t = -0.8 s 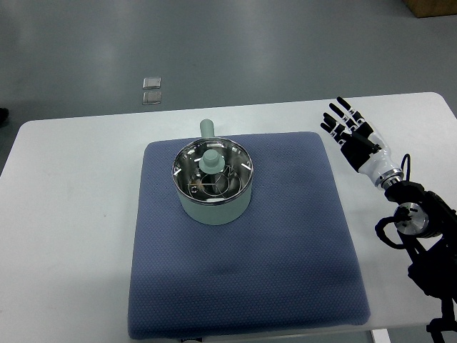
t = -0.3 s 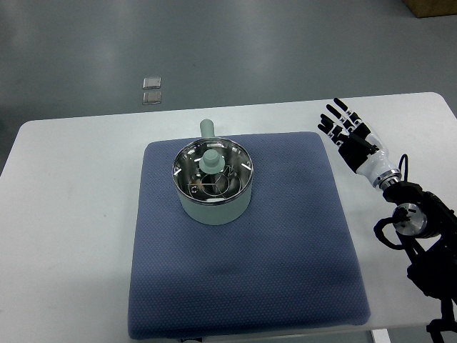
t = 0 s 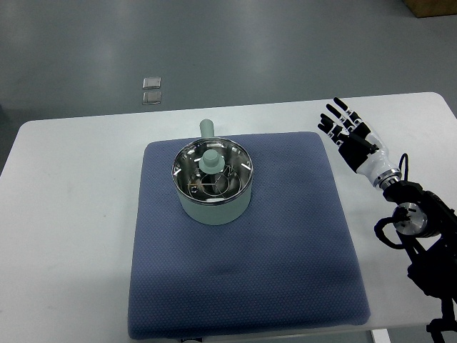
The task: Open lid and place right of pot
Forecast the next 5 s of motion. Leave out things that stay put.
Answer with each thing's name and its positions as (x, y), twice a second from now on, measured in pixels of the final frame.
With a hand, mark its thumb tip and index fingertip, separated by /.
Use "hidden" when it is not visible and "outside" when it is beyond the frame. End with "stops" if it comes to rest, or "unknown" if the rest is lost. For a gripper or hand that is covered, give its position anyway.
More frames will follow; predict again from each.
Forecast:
black and white robot hand: (319, 126)/(336, 99) (318, 124)/(334, 96) (316, 125)/(329, 97) (309, 121)/(318, 88) (296, 121)/(296, 82) (255, 131)/(232, 89) (232, 153)/(195, 119) (230, 158)/(196, 141) (219, 161)/(194, 152) (218, 162)/(196, 155) (221, 162)/(200, 156)

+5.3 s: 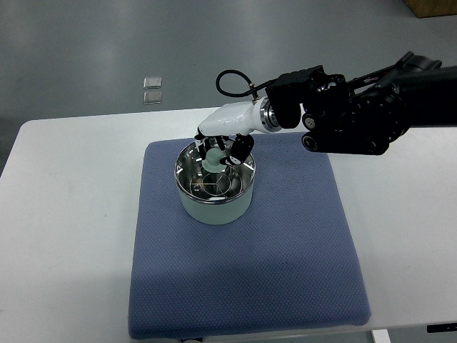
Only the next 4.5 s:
glass lid with green knob: (215, 169) (241, 156) (285, 142) (301, 170) (296, 185) (288, 194) stops
black and white robot hand: (222, 161)/(203, 157) (249, 147)/(230, 143) (295, 133)/(276, 128) (311, 163)/(292, 157) (305, 179)/(285, 169) (296, 189)/(273, 174) (310, 159)/(281, 117) (319, 111)/(309, 61) (314, 92)/(328, 56) (314, 124)/(328, 98)

